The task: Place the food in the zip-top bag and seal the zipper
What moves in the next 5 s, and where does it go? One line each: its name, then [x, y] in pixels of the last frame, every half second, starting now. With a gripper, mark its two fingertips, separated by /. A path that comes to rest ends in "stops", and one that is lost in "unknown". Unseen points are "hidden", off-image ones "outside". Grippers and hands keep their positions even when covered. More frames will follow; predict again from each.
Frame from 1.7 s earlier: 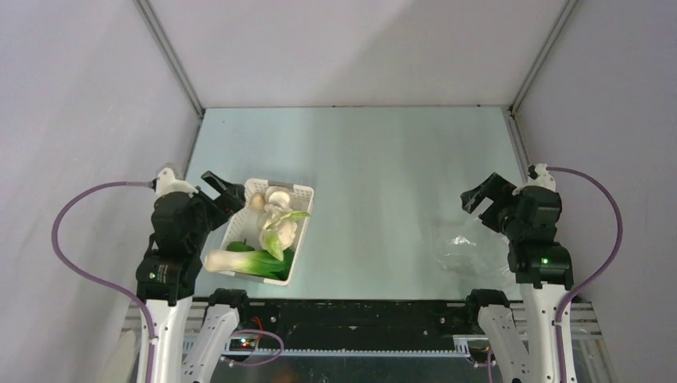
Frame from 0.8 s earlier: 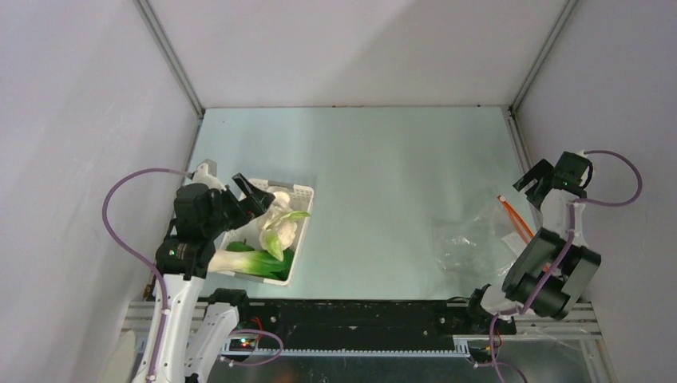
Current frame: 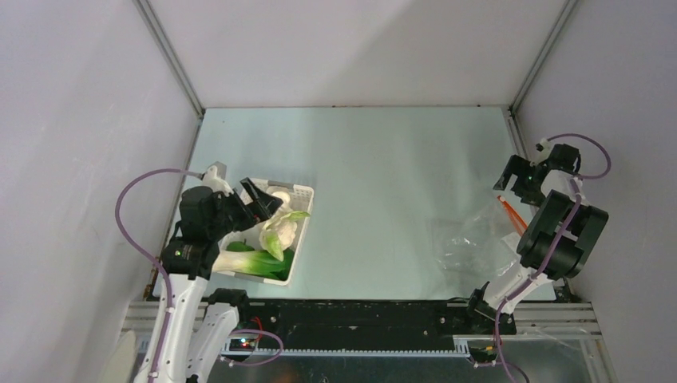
clear zip-top bag with orange zipper: [489, 250] [488, 250] [487, 250] [478, 248] [457, 244] [439, 232] [412, 229] [383, 231] [368, 238] [363, 244] [359, 244]
left gripper: [246, 179]/[282, 201] [247, 179]/[283, 200] [247, 179]/[283, 199] [247, 179]/[283, 199] [247, 179]/[282, 198] [248, 176]/[284, 198] [261, 162]/[299, 187] [278, 143]/[317, 171] [302, 134]/[339, 168] [317, 140]/[350, 177] [325, 154]/[350, 187]
right gripper: [494, 187]/[517, 198] [489, 195]/[512, 202] [484, 203]/[506, 207] [484, 211]/[501, 212] [493, 217]/[498, 218] [465, 197]/[471, 198] [420, 193]/[423, 197] [368, 195]/[369, 203] [346, 211]/[348, 220] [340, 221]/[342, 228] [338, 220]/[342, 234]

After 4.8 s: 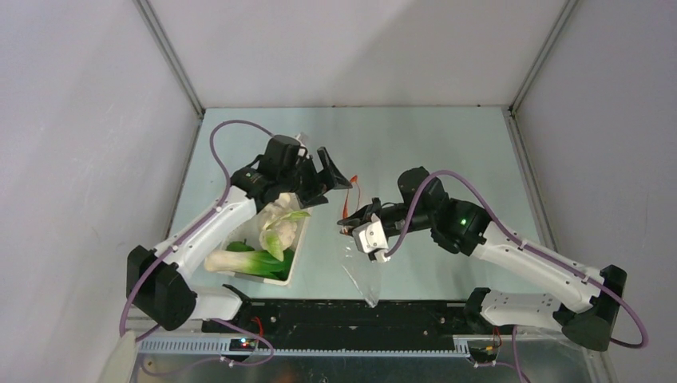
clear zip-top bag with orange zipper: [362, 245] [353, 240] [345, 234] [329, 189] [340, 203] [350, 209] [362, 209] [380, 207] [409, 196] [430, 197] [421, 215]
left gripper: [323, 148]/[351, 186] [332, 168]/[349, 189] [340, 188]/[346, 191] [329, 164]/[334, 167] [351, 177]/[355, 181] [354, 184]/[358, 187] [344, 188]/[347, 192] [342, 181]/[348, 192] [355, 158]/[371, 183] [331, 158]/[352, 188] [278, 196]/[287, 222]
right gripper: [337, 222]/[341, 231] [338, 216]/[345, 242] [340, 210]/[350, 253] [364, 192]/[387, 218] [364, 187]/[382, 205] [367, 198]/[377, 209] [386, 200]/[388, 207] [406, 196]/[409, 204] [423, 192]/[426, 199] [433, 196]/[436, 201] [407, 215]/[412, 218]

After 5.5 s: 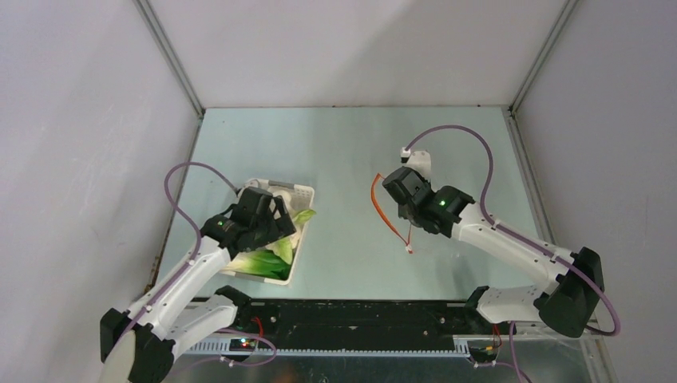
clear zip-top bag with orange zipper: [415, 220] [413, 221] [413, 221] [412, 221] [412, 221] [409, 220] [403, 219] [397, 217] [391, 215] stops
white cauliflower with green leaves: [284, 233] [285, 232] [285, 232] [285, 232] [285, 232] [278, 221] [279, 193] [308, 187] [339, 182] [353, 181] [355, 188]
left gripper: [281, 199]/[294, 230] [281, 197]/[295, 229] [263, 190]/[284, 219] [266, 202]/[281, 224] [268, 219]/[274, 228] [264, 206]/[268, 211] [276, 174]/[280, 180] [306, 167]/[310, 172] [337, 160]/[341, 166] [349, 160]/[352, 165] [350, 168]/[354, 174]
right gripper: [402, 215]/[407, 218] [399, 215]/[404, 218] [399, 215]/[404, 218] [398, 215]/[404, 218] [398, 216]/[403, 219] [397, 217]/[403, 220] [395, 216]/[400, 219] [387, 209]/[391, 213] [379, 201]/[382, 207] [374, 196]/[378, 203] [373, 194]/[377, 201]

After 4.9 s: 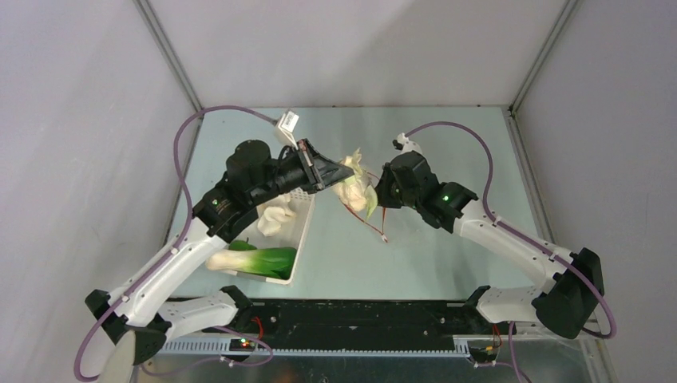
clear zip-top bag with orange zipper: [388, 213] [390, 213] [394, 214] [388, 218] [370, 221] [365, 221] [369, 228] [377, 226] [367, 172] [359, 156] [368, 207]
white cauliflower with green leaves: [355, 187] [353, 194] [356, 201] [356, 204] [352, 198] [346, 190] [340, 189] [346, 203] [350, 214] [338, 195] [331, 201]
left gripper: [350, 168]/[353, 173] [353, 172]/[356, 178] [356, 179]/[359, 185] [360, 183]/[363, 189] [361, 179]/[364, 185] [355, 176]/[358, 183] [343, 178]/[347, 185] [348, 205]/[351, 213] [350, 228]/[353, 235] [335, 210]/[337, 217] [331, 198]/[334, 204]
right gripper: [374, 195]/[378, 201] [368, 194]/[372, 199] [365, 196]/[370, 200] [365, 199]/[369, 203] [366, 200]/[368, 205] [360, 198]/[362, 204] [356, 202]/[358, 207] [362, 202]/[364, 207] [350, 195]/[352, 201] [341, 199]/[343, 203] [341, 203]/[343, 207]

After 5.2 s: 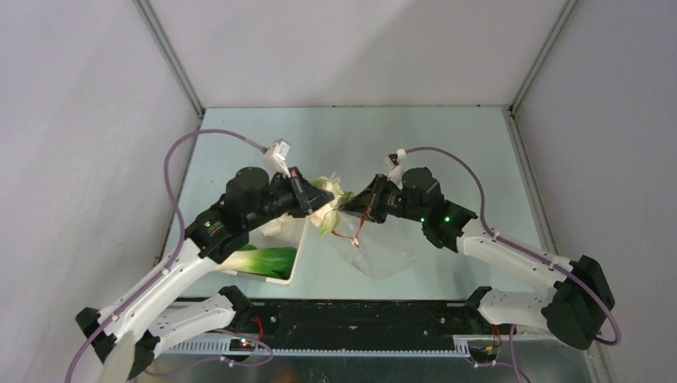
clear zip-top bag with orange zipper: [372, 236] [376, 228] [379, 222] [378, 223] [378, 223] [378, 223] [378, 223] [378, 222] [376, 222] [368, 222] [364, 221]
white cauliflower with green leaves: [328, 205] [300, 213] [277, 220] [271, 228] [268, 230] [266, 230] [264, 232] [261, 230] [254, 220] [306, 195] [341, 198]
left gripper: [330, 193]/[333, 199] [306, 199]/[309, 205] [287, 197]/[294, 211] [276, 185]/[293, 216] [267, 189]/[280, 217] [265, 201]/[283, 212] [258, 222]/[280, 213] [256, 225]/[271, 219] [244, 226]/[257, 217] [297, 194]/[304, 197] [332, 194]/[336, 201]
right gripper: [342, 205]/[344, 210] [360, 204]/[363, 208] [372, 204]/[375, 208] [368, 207]/[372, 211] [367, 209]/[370, 213] [367, 210]/[370, 214] [367, 210]/[371, 214] [367, 209]/[370, 213] [365, 209]/[369, 213] [357, 208]/[359, 212] [358, 202]/[361, 207]

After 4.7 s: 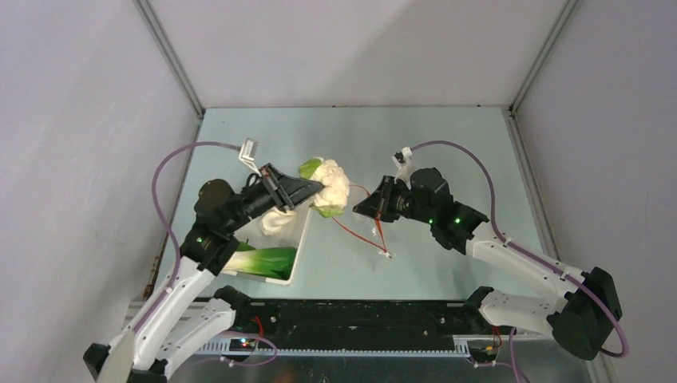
clear zip-top bag with orange zipper: [365, 222] [365, 220] [385, 220] [382, 219] [373, 202] [356, 186] [354, 185] [365, 195] [379, 218] stops
white cauliflower with green leaves: [327, 186] [347, 204] [344, 220] [355, 231] [356, 226] [342, 201] [338, 197] [350, 207] [361, 230] stops
left gripper: [318, 182]/[323, 189] [338, 200]/[342, 207] [338, 214]/[342, 222] [352, 226]/[357, 236] [346, 215]/[350, 226] [330, 196]/[333, 206] [328, 195]/[332, 206] [341, 202]/[346, 214] [334, 192]/[353, 218] [314, 190]/[337, 219] [323, 204]/[336, 219]
right gripper: [353, 207]/[355, 212] [360, 199]/[363, 204] [352, 202]/[355, 206] [356, 198]/[358, 203] [350, 207]/[352, 213] [344, 220]/[346, 225] [342, 213]/[344, 218] [347, 203]/[349, 208] [353, 200]/[355, 205] stops

